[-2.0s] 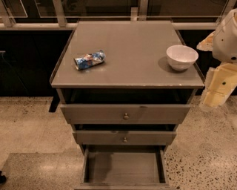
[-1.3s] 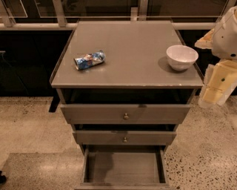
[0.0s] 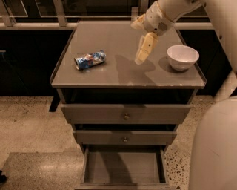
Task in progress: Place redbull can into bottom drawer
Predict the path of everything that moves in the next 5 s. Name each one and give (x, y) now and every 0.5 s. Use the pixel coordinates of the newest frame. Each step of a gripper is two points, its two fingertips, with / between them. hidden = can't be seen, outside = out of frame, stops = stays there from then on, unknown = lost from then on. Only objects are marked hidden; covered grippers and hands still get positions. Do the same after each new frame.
robot gripper: (138, 62)/(132, 26) (136, 62)/(131, 26) (130, 65)/(127, 29) (121, 66)/(118, 33) (113, 67)/(109, 35) (105, 68)/(100, 38) (98, 69)/(93, 40) (95, 66)/(91, 46) (92, 62)/(90, 52) (92, 61)/(90, 51) (95, 60)/(93, 50)

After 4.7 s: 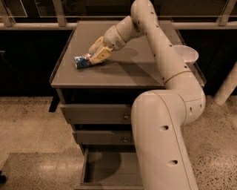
crushed blue Red Bull can: (90, 60) (94, 58) (98, 55) (103, 40) (105, 33) (103, 35) (101, 39) (99, 49) (102, 53) (95, 67) (97, 97)
robot gripper: (92, 61)/(90, 51) (97, 59)/(94, 49) (101, 58)/(98, 47) (106, 43)/(105, 30) (107, 37)/(109, 22) (105, 39)/(108, 23) (103, 43)/(107, 26) (100, 53)/(105, 40) (101, 56)/(107, 44) (95, 69)/(100, 57) (96, 99)/(102, 88)

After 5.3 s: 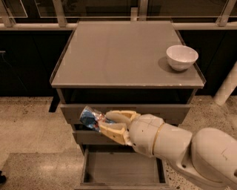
crushed blue Red Bull can: (101, 123) (104, 131) (107, 139) (107, 147) (104, 152) (104, 157) (108, 164) (109, 170) (109, 172) (110, 171) (113, 168)
robot gripper: (100, 125)/(107, 115) (103, 133)/(109, 124) (106, 140)/(112, 132) (107, 148)/(112, 141) (105, 153)/(110, 146) (105, 158)/(110, 152) (108, 164)/(114, 159) (109, 170)/(115, 166) (110, 172)/(115, 168) (110, 171)/(115, 167) (113, 167)/(117, 164)

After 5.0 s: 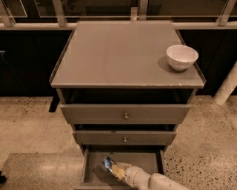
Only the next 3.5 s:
crushed blue Red Bull can: (113, 168) (114, 164) (115, 162) (116, 162) (116, 162) (116, 162) (116, 162) (120, 159)
robot gripper: (113, 167)/(117, 164) (114, 163)/(119, 160) (114, 161)/(119, 159) (115, 161)/(119, 159) stops

